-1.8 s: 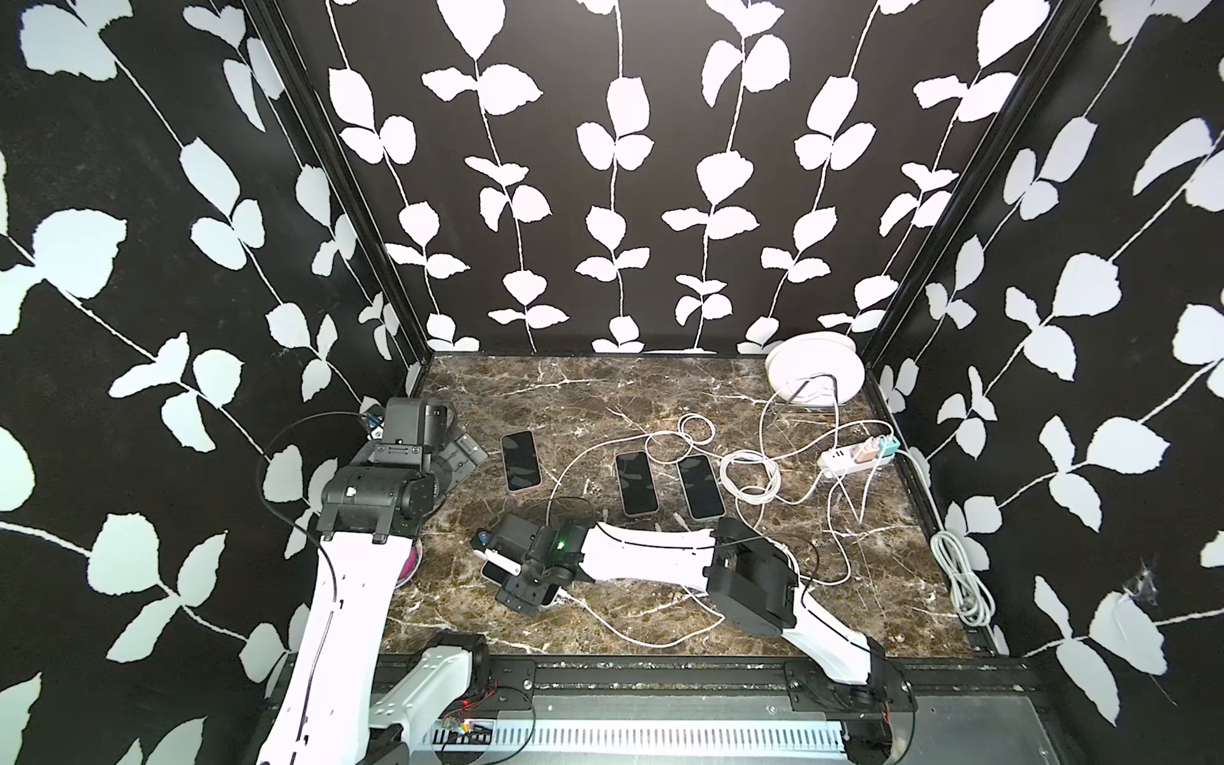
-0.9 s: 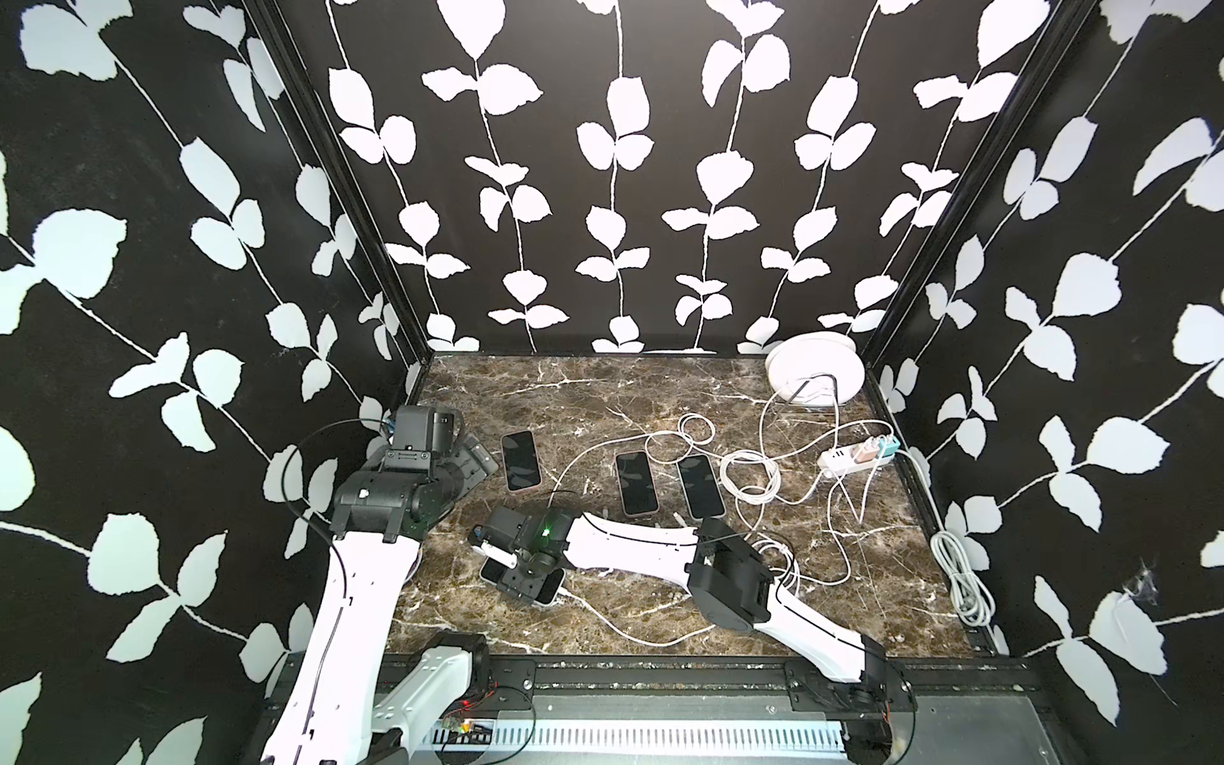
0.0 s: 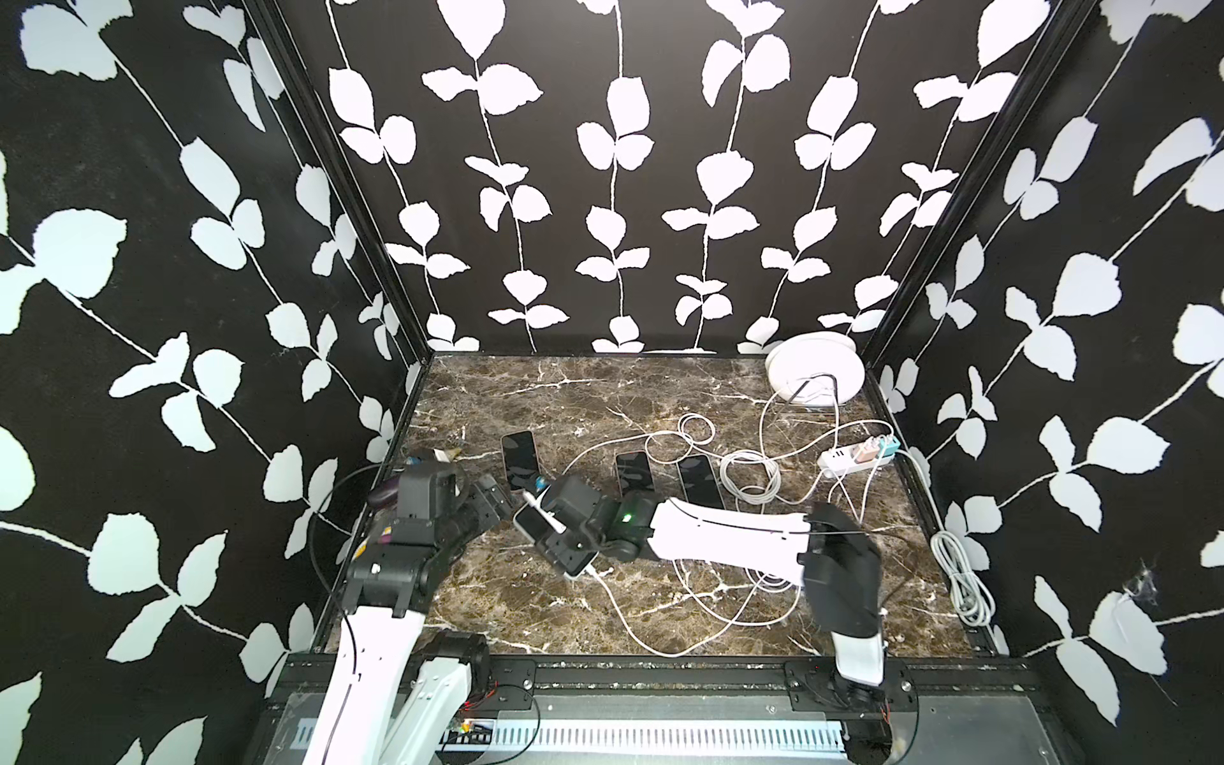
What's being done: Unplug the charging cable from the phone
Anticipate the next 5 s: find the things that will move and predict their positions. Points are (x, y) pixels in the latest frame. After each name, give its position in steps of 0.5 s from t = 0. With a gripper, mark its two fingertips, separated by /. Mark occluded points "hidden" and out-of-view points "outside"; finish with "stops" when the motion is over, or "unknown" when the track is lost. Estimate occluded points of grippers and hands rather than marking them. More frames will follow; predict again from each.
black phone with pale case: (555, 539) (596, 478) (613, 465) (617, 464) (621, 463) (622, 463) (622, 464) (620, 465) (619, 466) (612, 463) (631, 463)
robot's left gripper: (472, 511)/(509, 486) (553, 542)/(586, 538) (603, 538)/(636, 540) (614, 540)/(636, 540) (617, 538)/(634, 538) (614, 541)/(630, 541) (617, 542)/(627, 542) (619, 544)/(626, 544) stops
robot's right gripper: (541, 549)/(567, 520) (583, 479)/(619, 467) (598, 460)/(634, 458) (598, 462)/(634, 462) (602, 462)/(638, 462) (603, 461)/(639, 462) (603, 462)/(639, 462) (603, 462)/(638, 463) (601, 465)/(636, 464) (595, 461)/(631, 460) (602, 453)/(638, 451)

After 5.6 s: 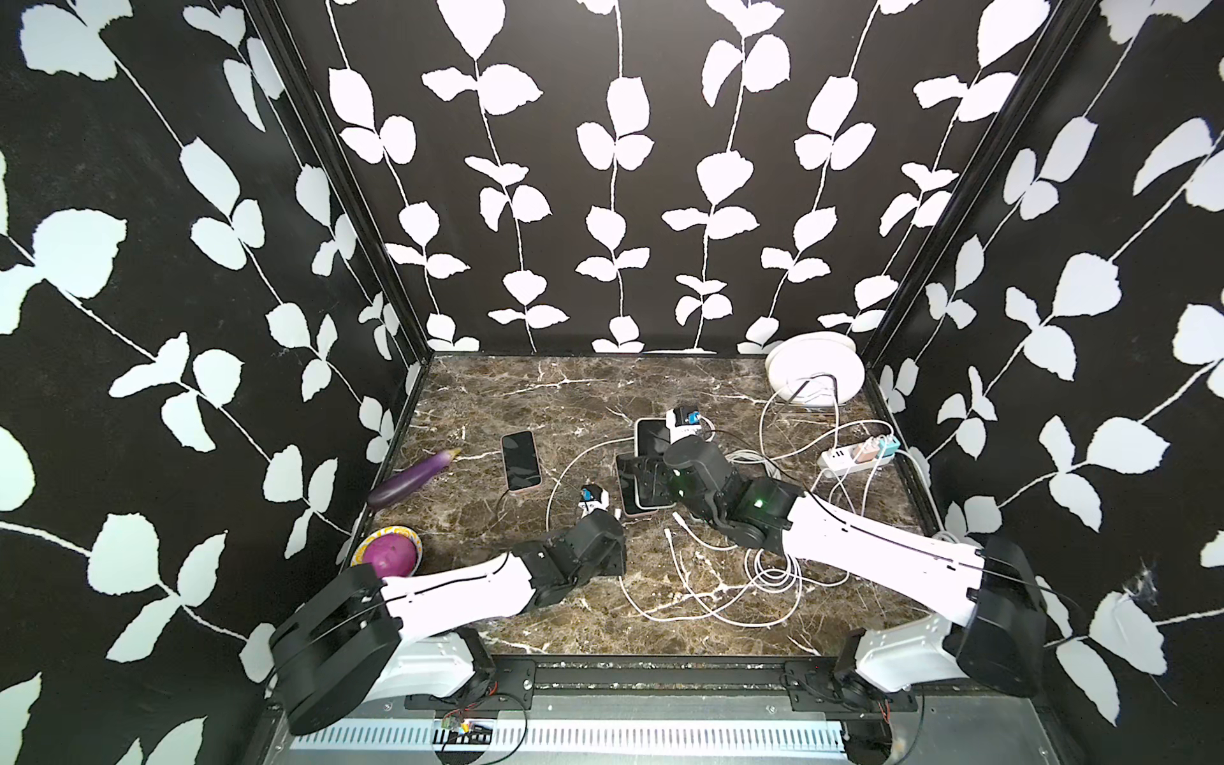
black phone with pale case: (654, 463) (634, 468) (610, 478) (581, 484) (581, 495) stops
robot's left gripper: (615, 544)/(622, 544) (577, 536)/(601, 532) (564, 523)/(568, 522) (537, 515)/(546, 512) (523, 526)/(534, 522) (522, 524)/(532, 520) (521, 525)/(533, 520) (516, 527)/(535, 520) (515, 523)/(539, 515) (516, 516)/(541, 508) (468, 451)/(518, 441)
robot's right gripper: (635, 462)/(671, 459) (645, 469)/(683, 464) (587, 478)/(623, 471) (562, 482)/(596, 478) (563, 493)/(596, 489) (568, 492)/(600, 489) (568, 489)/(601, 486) (571, 494)/(604, 491) (567, 494)/(603, 490) (557, 486)/(601, 481) (640, 426)/(694, 415)

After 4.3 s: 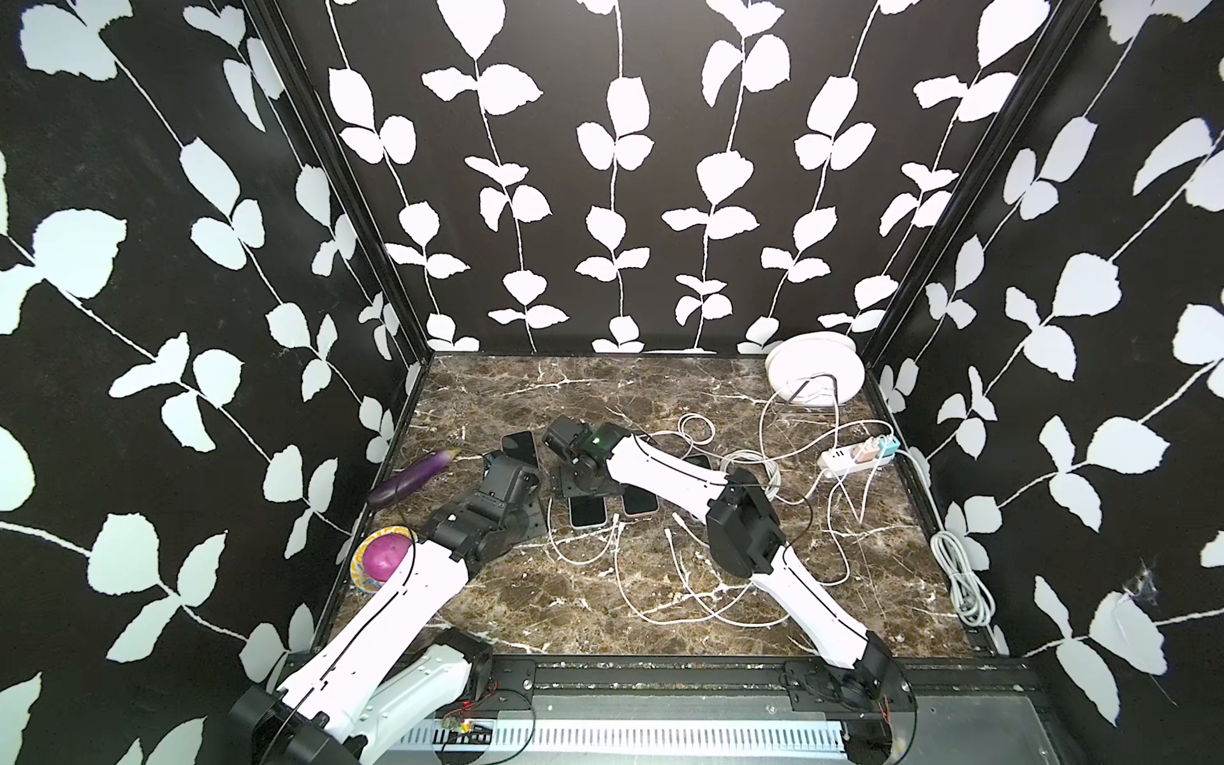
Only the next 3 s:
robot's left gripper: (517, 521)/(541, 513) (498, 476)/(537, 466) (448, 425)/(500, 423) (434, 467)/(481, 458) (463, 458)/(510, 455) stops
robot's right gripper: (561, 493)/(604, 488) (574, 443)/(623, 433) (786, 441)/(843, 445) (831, 485)/(883, 498) (803, 470)/(846, 474) (800, 454)/(849, 460) (799, 454)/(847, 460)

